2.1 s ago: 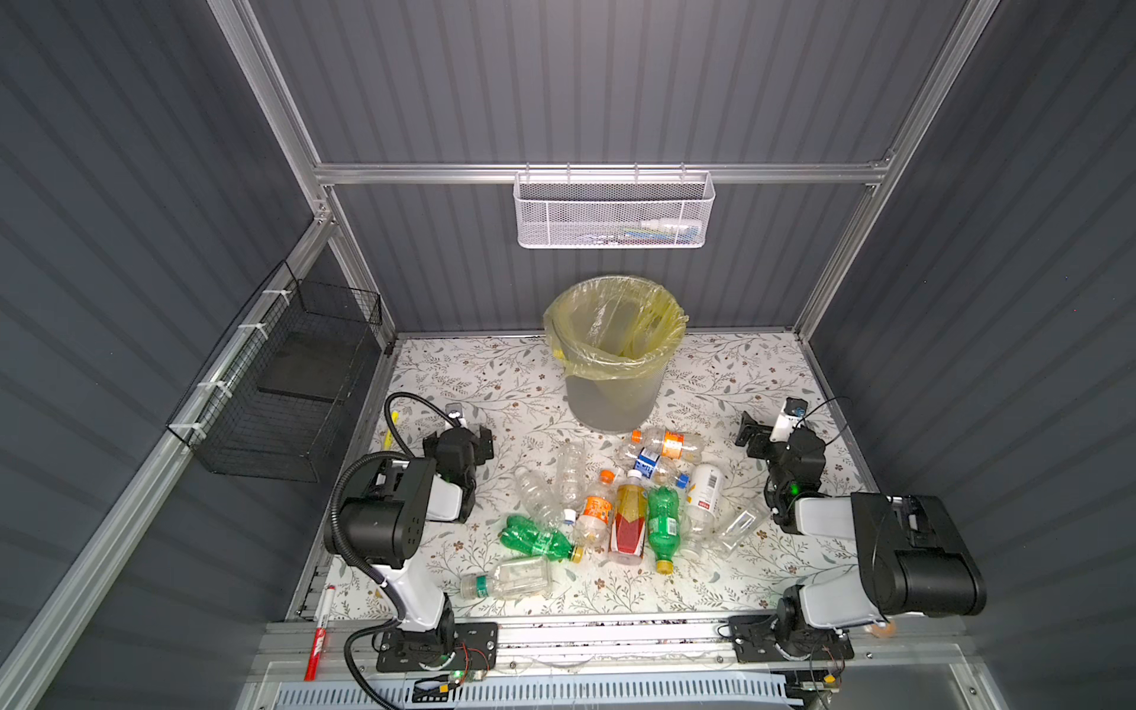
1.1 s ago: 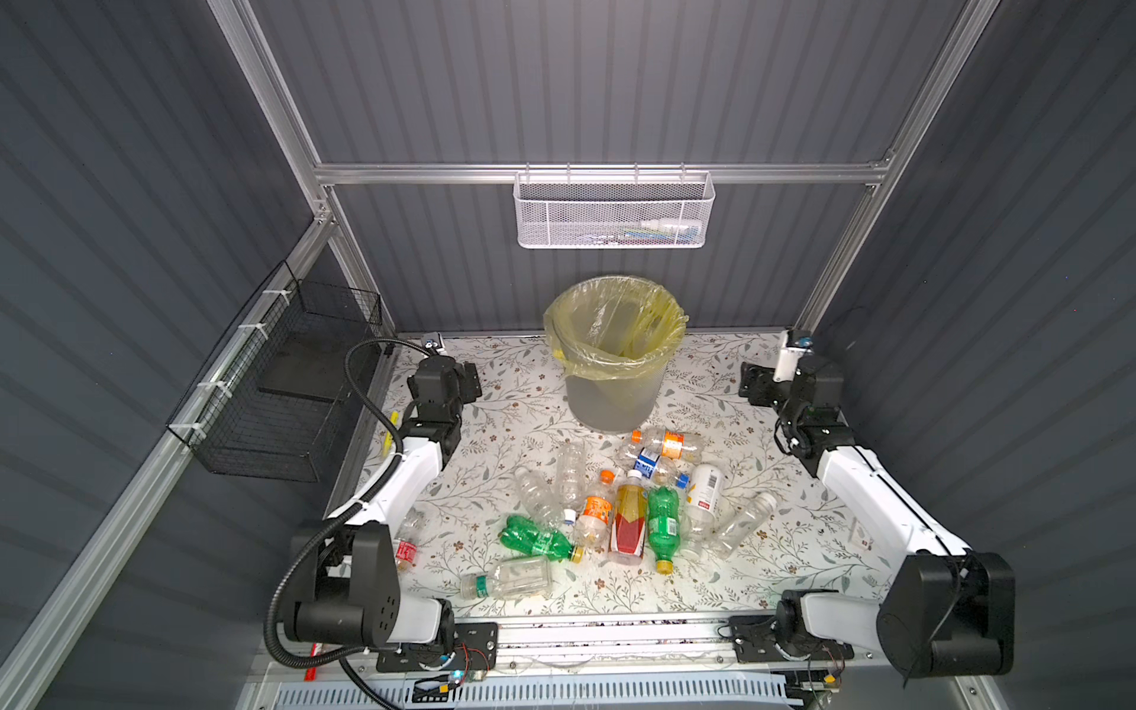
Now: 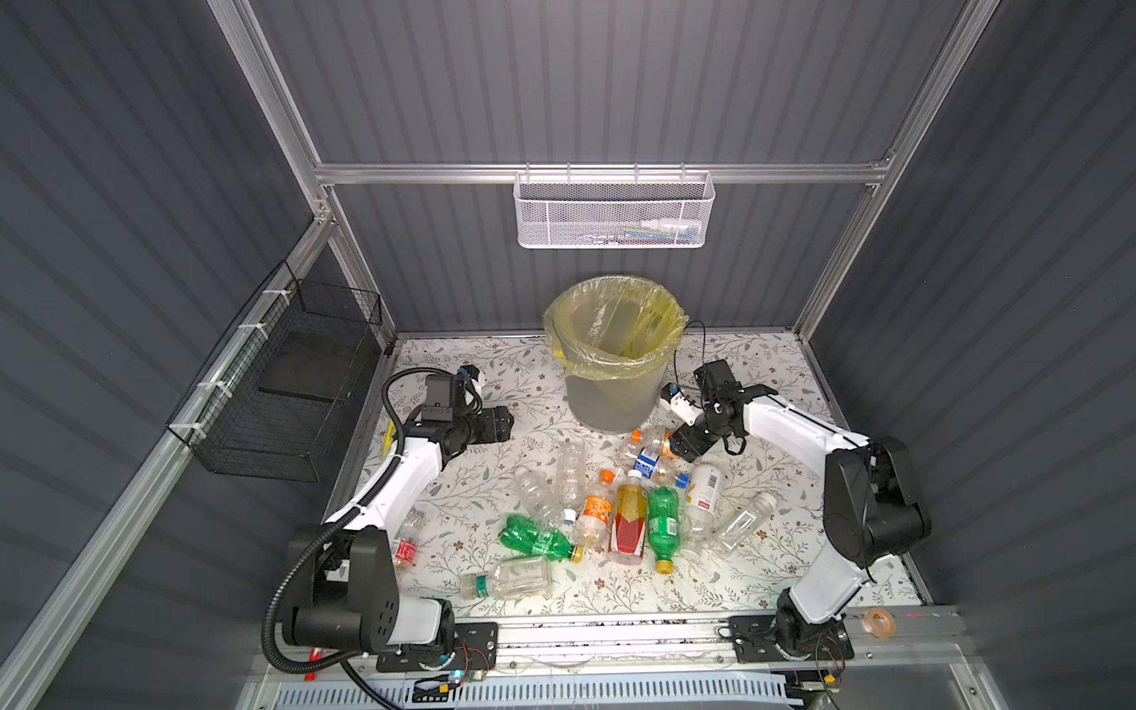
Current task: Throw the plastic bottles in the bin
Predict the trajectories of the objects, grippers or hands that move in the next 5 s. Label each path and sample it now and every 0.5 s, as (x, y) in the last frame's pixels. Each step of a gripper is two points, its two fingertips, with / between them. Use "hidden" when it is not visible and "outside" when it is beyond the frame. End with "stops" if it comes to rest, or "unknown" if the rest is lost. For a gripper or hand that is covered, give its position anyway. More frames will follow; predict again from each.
clear bottle with orange cap and label: (667, 442) (659, 431) (666, 428) (704, 416) (743, 404) (762, 346) (667, 276) (608, 350) stops
clear bottle with blue cap: (538, 497) (538, 497) (538, 497) (538, 497) (538, 497) (538, 497) (538, 497) (538, 497) (538, 497) (539, 497) (531, 474)
robot's left gripper: (480, 423)/(513, 421) (481, 427)/(514, 425) (481, 428)/(514, 425) (481, 428)/(514, 425) (481, 427)/(514, 425) (496, 424)/(529, 422) (493, 424)/(527, 421) (506, 443)/(543, 441) (501, 488)/(538, 470) (521, 508)/(552, 486) (530, 489)/(550, 474)
robot's right gripper: (673, 448)/(696, 428) (669, 443)/(685, 428) (670, 443)/(690, 424) (671, 435)/(686, 422) (717, 412)/(737, 411) (750, 408)/(770, 419) (690, 273)/(727, 282) (749, 378)/(785, 400) (740, 419)/(775, 442) stops

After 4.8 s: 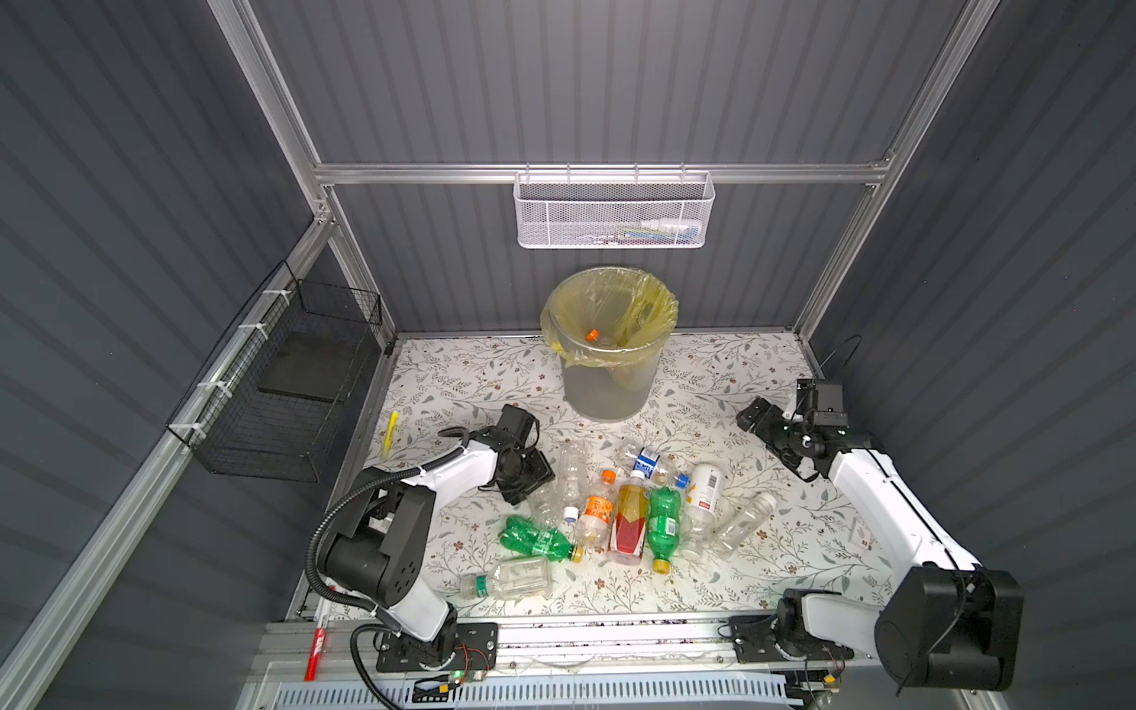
clear bottle with blue cap: (540, 497) (517, 440) (548, 340) (614, 240) hidden hidden hidden hidden hidden hidden hidden
clear bottle with white label: (701, 502) (701, 502) (701, 502) (701, 502) (701, 502) (700, 506) (698, 511) (703, 503) (723, 472) (729, 466) (735, 465)
clear bottle with white and blue cap: (572, 479) (573, 479) (573, 479) (573, 479) (573, 479) (573, 479) (571, 479) (563, 478) (555, 477) stops
robot's left gripper: (532, 494)/(553, 479) (491, 470)/(508, 452) (496, 228)/(523, 201) (514, 303)/(544, 278) (465, 364)/(500, 341) (473, 414)/(508, 392) (476, 418)/(510, 398) stops
robot's right gripper: (740, 414)/(771, 440) (736, 416)/(765, 441) (730, 414)/(760, 439) (727, 414)/(757, 438) (721, 432)/(756, 453) (693, 473)/(731, 489) (687, 478)/(715, 491) (696, 469)/(718, 481) (723, 433)/(752, 450) (718, 439)/(749, 454) (722, 442)/(746, 456)

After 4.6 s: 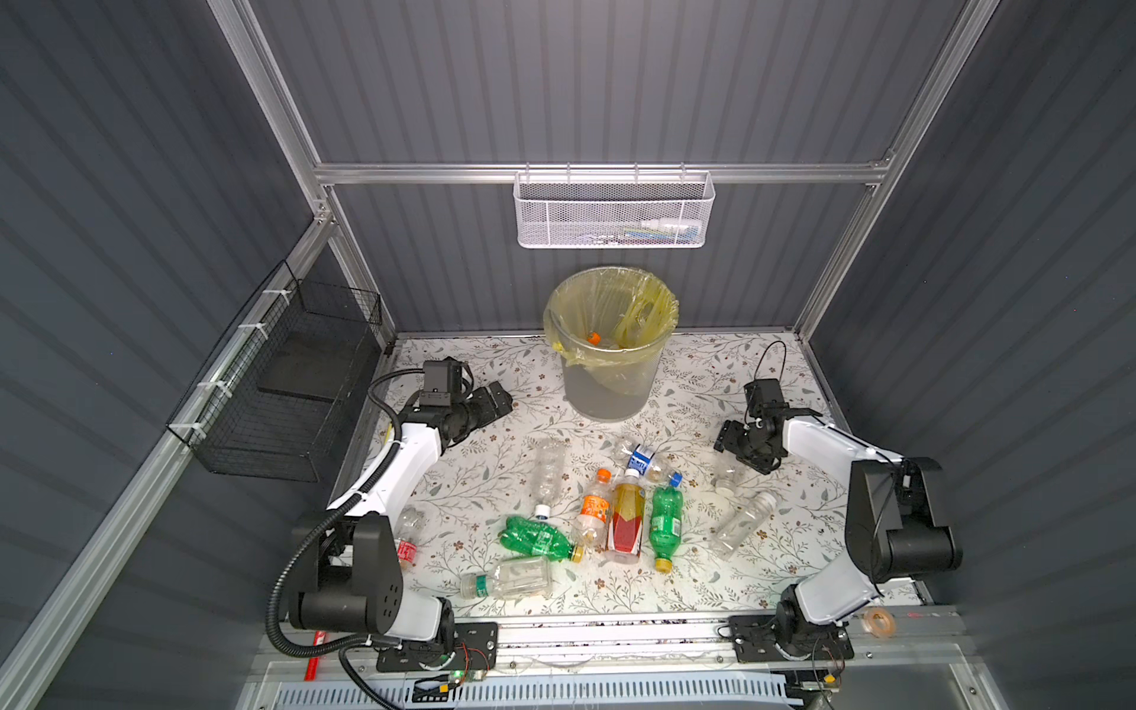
clear bottle with white label: (730, 467) (737, 465) (743, 307) (653, 304) hidden hidden hidden hidden hidden hidden hidden
clear bottle with white and blue cap: (548, 477) (548, 477) (548, 477) (548, 477) (546, 477) (534, 475) (521, 474) (509, 465) (497, 427) (485, 390) (474, 358)
robot's left gripper: (476, 419)/(511, 399) (476, 424)/(511, 404) (479, 427)/(514, 409) (509, 445)/(547, 433) (518, 454)/(556, 446) (528, 466)/(557, 460) (531, 465)/(552, 460) (504, 422)/(523, 409) (506, 232)/(537, 213) (452, 352)/(484, 328) (468, 381)/(493, 355)
robot's right gripper: (719, 443)/(748, 458) (726, 442)/(749, 456) (729, 332)/(755, 347) (707, 320)/(738, 342) (732, 398)/(762, 425) (732, 404)/(762, 431) (730, 416)/(759, 442) (727, 421)/(755, 447) (723, 419)/(749, 445) (708, 431)/(736, 455) (696, 433)/(725, 456)

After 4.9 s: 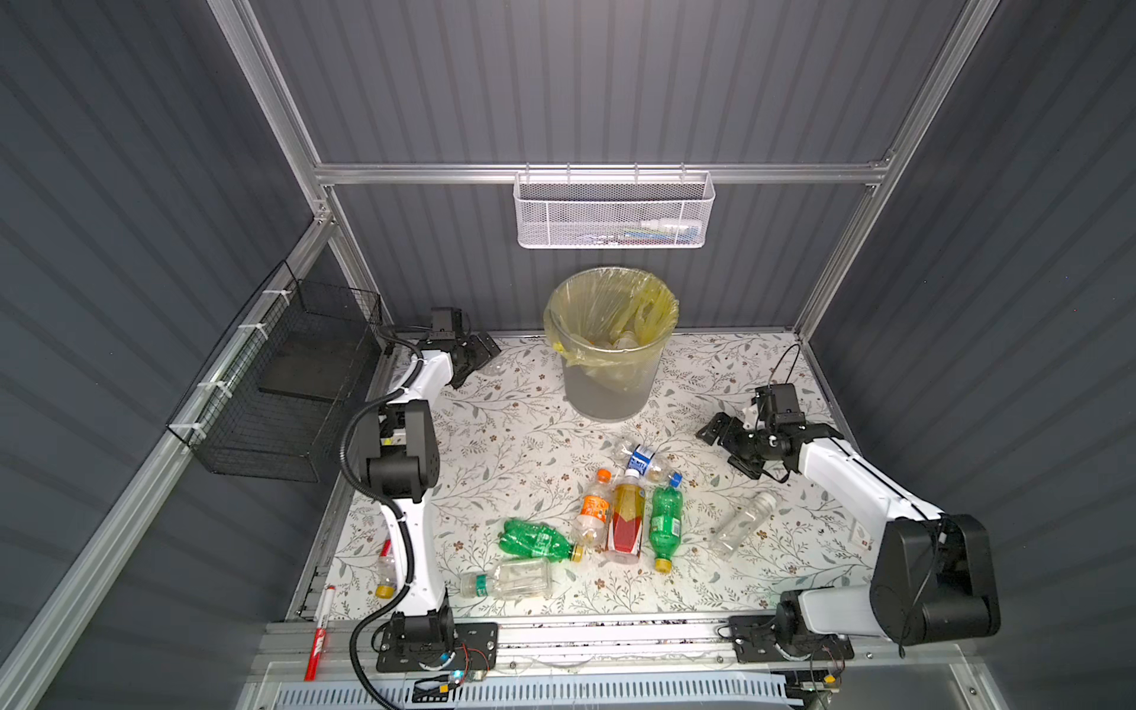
clear bottle with white and blue cap: (476, 360) (467, 351) (458, 341) (465, 333) (468, 329) (467, 324) (470, 325) (475, 331) (479, 382) (486, 437) (482, 411)
robot's left gripper: (466, 371)/(493, 347) (464, 371)/(482, 341) (452, 361)/(467, 331) (458, 345)/(469, 319) (462, 338)/(468, 321) (464, 333)/(470, 307) (464, 330)/(467, 313) (470, 336)/(475, 321) (478, 360)/(492, 348) (470, 436)/(499, 426) (470, 440)/(494, 432)
robot's right gripper: (699, 433)/(728, 456) (689, 430)/(717, 453) (681, 427)/(709, 450) (672, 422)/(699, 444) (669, 417)/(695, 439) (667, 413)/(692, 434) (665, 410)/(689, 432) (665, 410)/(689, 432) (671, 417)/(696, 439) (678, 429)/(706, 449) (681, 429)/(710, 448)

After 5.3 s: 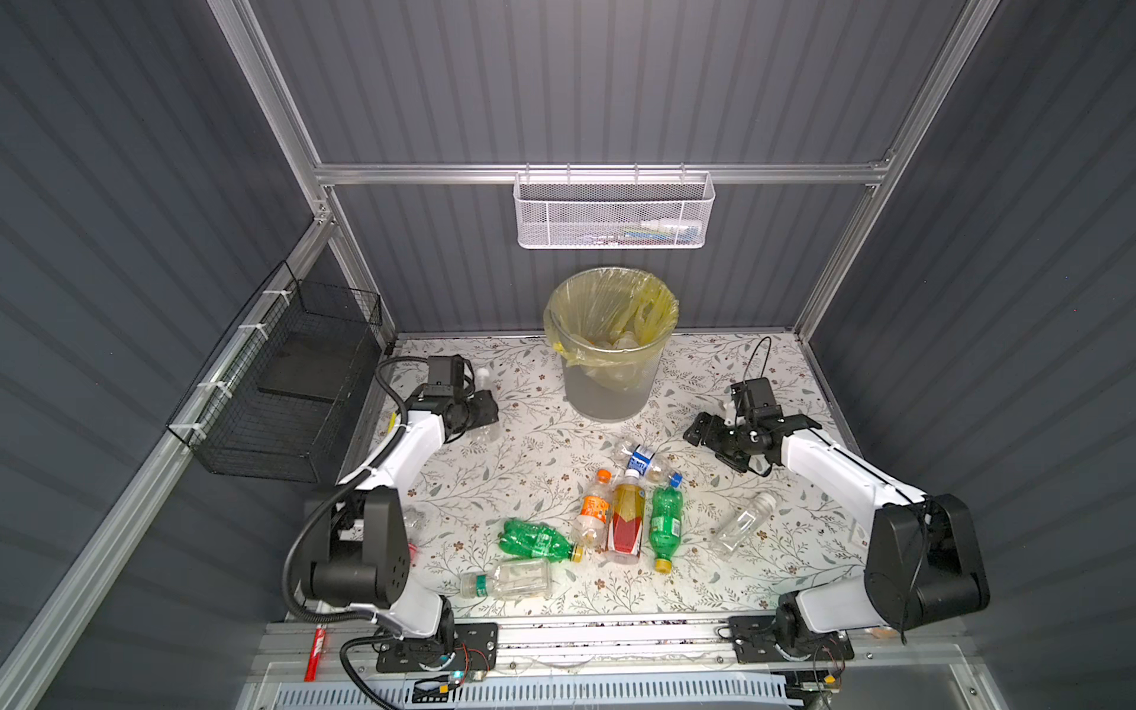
clear bottle with white and blue cap: (479, 394) (460, 289) (557, 191) (600, 322) (609, 348) stops
square clear bottle with white cap: (744, 522) (744, 522) (744, 522) (744, 522) (744, 522) (744, 522) (744, 522) (744, 516) (747, 494) (783, 377) (748, 256)
robot's left gripper: (475, 414)/(497, 408) (455, 299)/(484, 303) (560, 173)/(598, 188) (529, 240)/(580, 245) (445, 365)/(489, 353) (454, 380)/(495, 366) (446, 401)/(486, 385) (446, 406)/(486, 389) (444, 413)/(485, 395) (440, 423)/(480, 405) (428, 446)/(469, 424)
robot's right gripper: (686, 433)/(716, 451) (697, 421)/(729, 438) (701, 413)/(732, 430) (701, 423)/(736, 440) (691, 471)/(732, 483) (731, 514)/(774, 542) (728, 508)/(759, 531) (731, 503)/(749, 517) (741, 486)/(756, 496) (776, 369)/(793, 375) (796, 268)/(814, 266)

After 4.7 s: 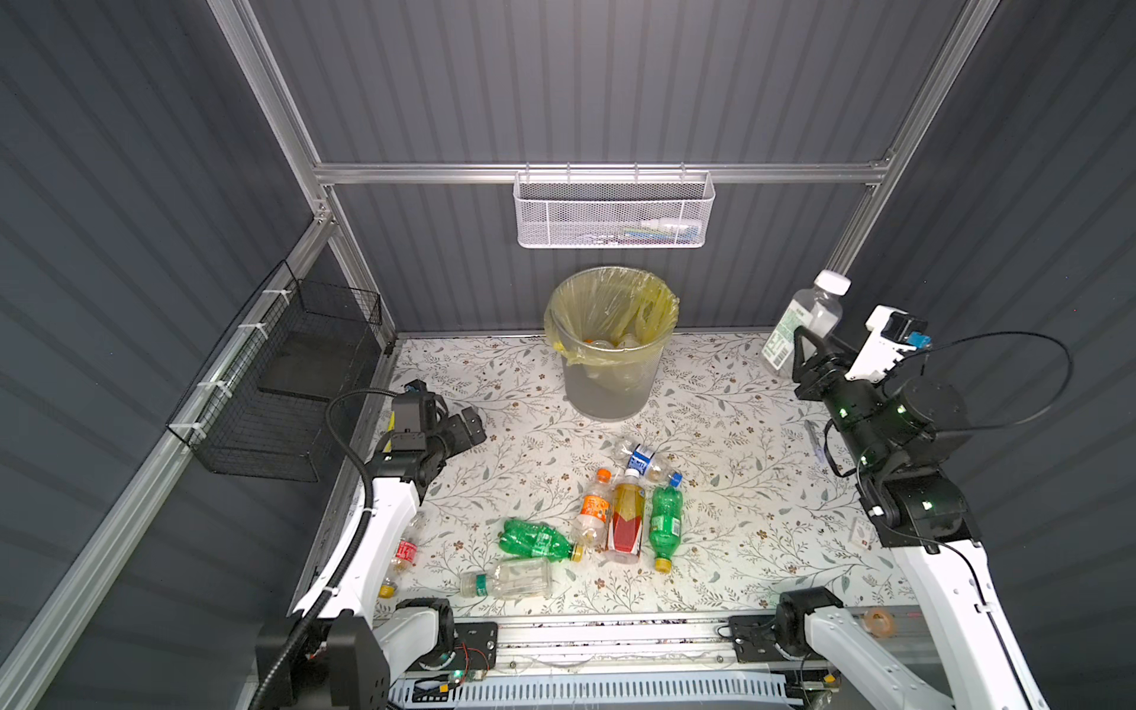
square clear bottle with white cap: (804, 323) (702, 211) (634, 281) (599, 315) stops
clear bottle with red label: (401, 550) (401, 550) (401, 550) (401, 550) (401, 550) (408, 551) (422, 553) (435, 555) (446, 562) stops
robot's left gripper: (437, 439)/(478, 420) (424, 459)/(464, 434) (388, 498)/(428, 463) (371, 519)/(409, 482) (376, 539)/(412, 499) (392, 547)/(426, 508) (424, 535)/(462, 504) (435, 528)/(479, 503) (430, 545)/(474, 520) (443, 540)/(486, 519) (445, 519)/(480, 478)
robot's right gripper: (797, 334)/(815, 336) (693, 215)/(721, 208) (732, 281)/(778, 286) (763, 362)/(802, 381) (748, 359)/(781, 380) (736, 372)/(764, 395) (738, 375)/(764, 398) (738, 384)/(763, 409) (736, 394)/(759, 422) (733, 402)/(753, 430) (717, 405)/(745, 426)

